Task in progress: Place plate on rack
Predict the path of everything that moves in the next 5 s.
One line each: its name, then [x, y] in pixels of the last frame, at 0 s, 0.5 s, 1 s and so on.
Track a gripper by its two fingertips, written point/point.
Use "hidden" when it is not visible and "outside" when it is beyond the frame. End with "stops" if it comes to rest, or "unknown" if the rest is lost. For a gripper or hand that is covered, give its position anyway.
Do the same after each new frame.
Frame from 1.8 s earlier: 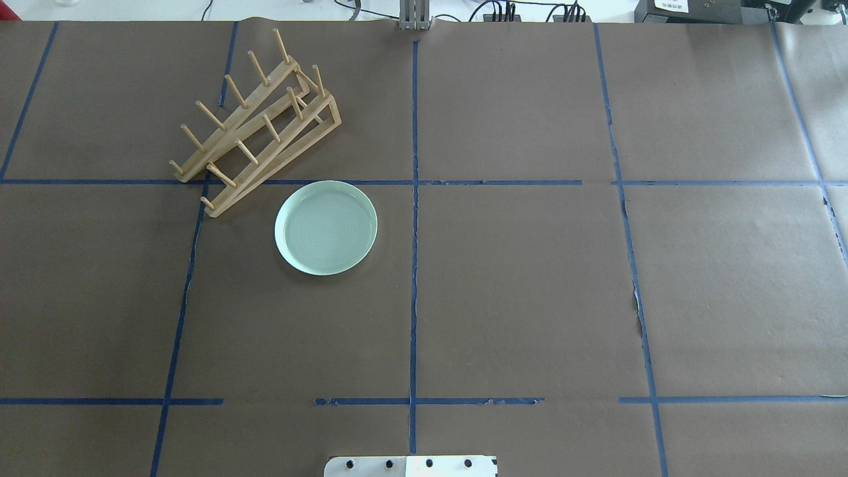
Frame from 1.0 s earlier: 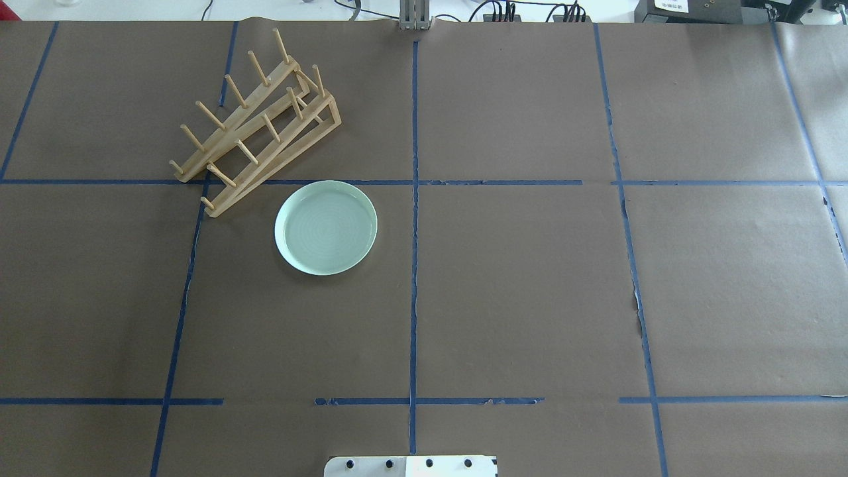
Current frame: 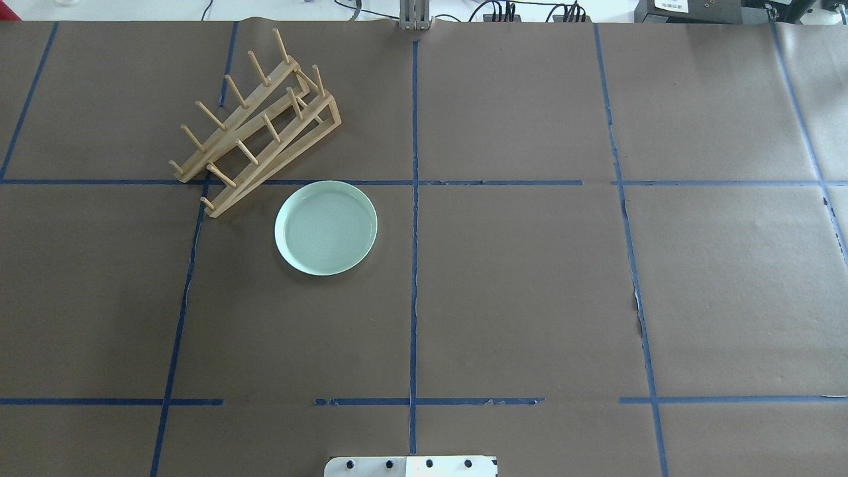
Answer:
pale green plate: [326, 228] [326, 228] [326, 228] [326, 228] [326, 228] [326, 228] [323, 228] [338, 184] [352, 135] [286, 36] [259, 6]
robot's left gripper: outside [142, 189]/[193, 172] [288, 206]/[342, 195] [344, 209]/[394, 206] [349, 213]/[392, 214] [351, 223]/[389, 224] [360, 229]/[380, 229] [384, 222]/[385, 222] [390, 97]/[392, 96] outside outside

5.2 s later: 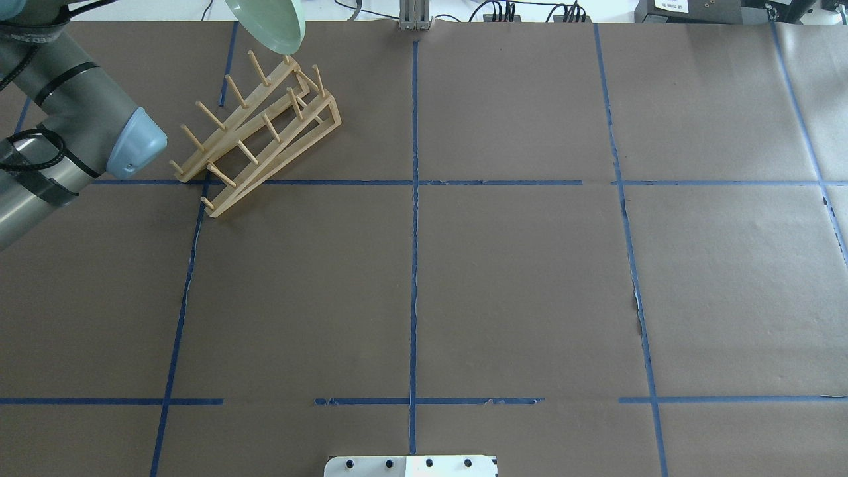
pale green plate: [262, 3] [270, 26] [278, 49] [282, 47] [282, 46] [281, 52] stops
robot's left gripper: outside outside [279, 1]/outside outside outside [283, 5]/[284, 4] [284, 19]/[284, 17] [265, 33]/[279, 6] [140, 62]/[182, 39] outside/[23, 86] outside

